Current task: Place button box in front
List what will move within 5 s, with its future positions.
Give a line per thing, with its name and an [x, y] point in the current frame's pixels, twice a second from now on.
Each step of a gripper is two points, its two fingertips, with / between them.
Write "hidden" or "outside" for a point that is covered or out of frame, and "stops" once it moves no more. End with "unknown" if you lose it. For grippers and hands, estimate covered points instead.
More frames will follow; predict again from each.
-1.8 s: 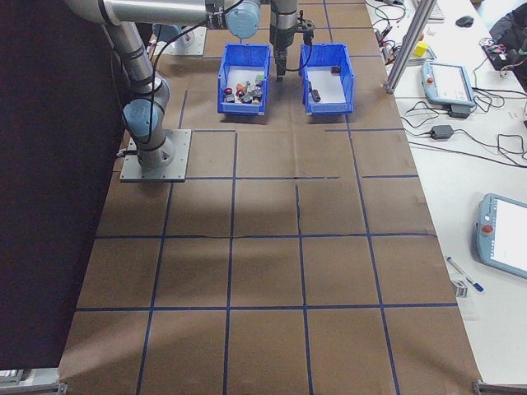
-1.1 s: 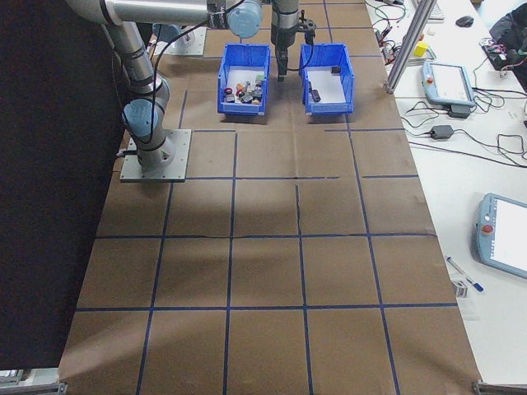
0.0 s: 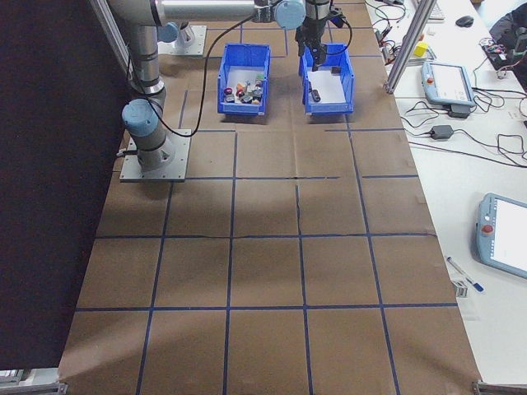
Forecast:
blue bin with colored buttons: [244, 80] [244, 80] [244, 80] [244, 80] [244, 80] [246, 79] [248, 78] [258, 73] [273, 63] [290, 56] [317, 63]
blue bin with black parts: [327, 79] [327, 79] [327, 79] [327, 79] [327, 79] [331, 78] [334, 77] [340, 88] [347, 107] [352, 125] [336, 136]
robot's left gripper: [236, 2]/[252, 9] [217, 25]/[236, 29] [215, 53]/[234, 57] [215, 61]/[233, 64] [216, 66]/[233, 70] [228, 77]/[229, 77] [229, 74]/[229, 74] [232, 69]/[232, 69] [250, 59]/[250, 59] [274, 52]/[274, 52] [301, 61]/[301, 61]
robot's right gripper: [302, 57]/[314, 72] [301, 48]/[321, 55] [299, 50]/[321, 51] [297, 59]/[317, 59] [295, 69]/[309, 70] [301, 71]/[304, 71] [310, 64]/[311, 64] [322, 64]/[322, 64] [334, 85]/[334, 85] [328, 109]/[328, 109] [310, 121]/[311, 121]

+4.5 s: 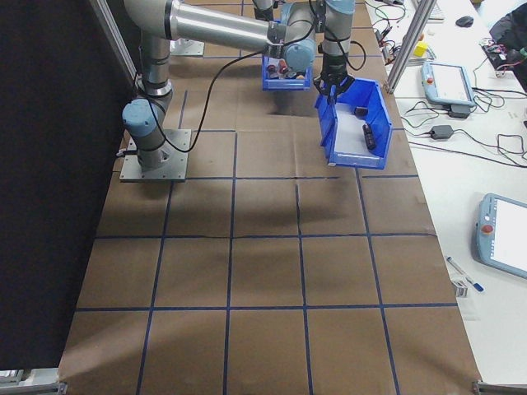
blue bin with colored buttons: [287, 55] [314, 63] [332, 69] [332, 74] [331, 77] stops
blue bin with black parts: [354, 123] [337, 135] [325, 142] [321, 142] [315, 140] [306, 139] [292, 138] [278, 138] [271, 127] [266, 114] [262, 100]
robot's left gripper: [272, 51]/[272, 51] [298, 60]/[298, 60] [312, 69]/[312, 69] [311, 75]/[312, 75] [309, 77]/[310, 77] [305, 76]/[310, 76] [300, 75]/[317, 74] [300, 69]/[318, 68] [289, 39]/[308, 44] outside/[279, 10] outside
robot's right gripper: [329, 107]/[330, 107] [312, 120]/[312, 120] [301, 122]/[302, 122] [297, 122]/[298, 122] [294, 121]/[295, 121] [285, 119]/[286, 119] [270, 119]/[271, 119] [255, 118]/[256, 118] [251, 110]/[252, 110] [247, 96]/[248, 96] [243, 82]/[244, 82]

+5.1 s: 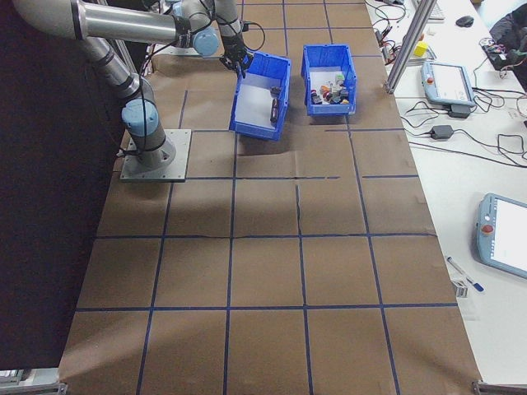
robot's right gripper: [242, 79]/[243, 79] [244, 74]/[245, 74] [248, 69]/[249, 69] [246, 71]/[250, 71] [235, 72]/[255, 69] [232, 67]/[252, 64] [239, 68]/[260, 67] [255, 71]/[273, 76] [264, 62]/[274, 75] [269, 64]/[270, 81] [278, 63]/[277, 80]

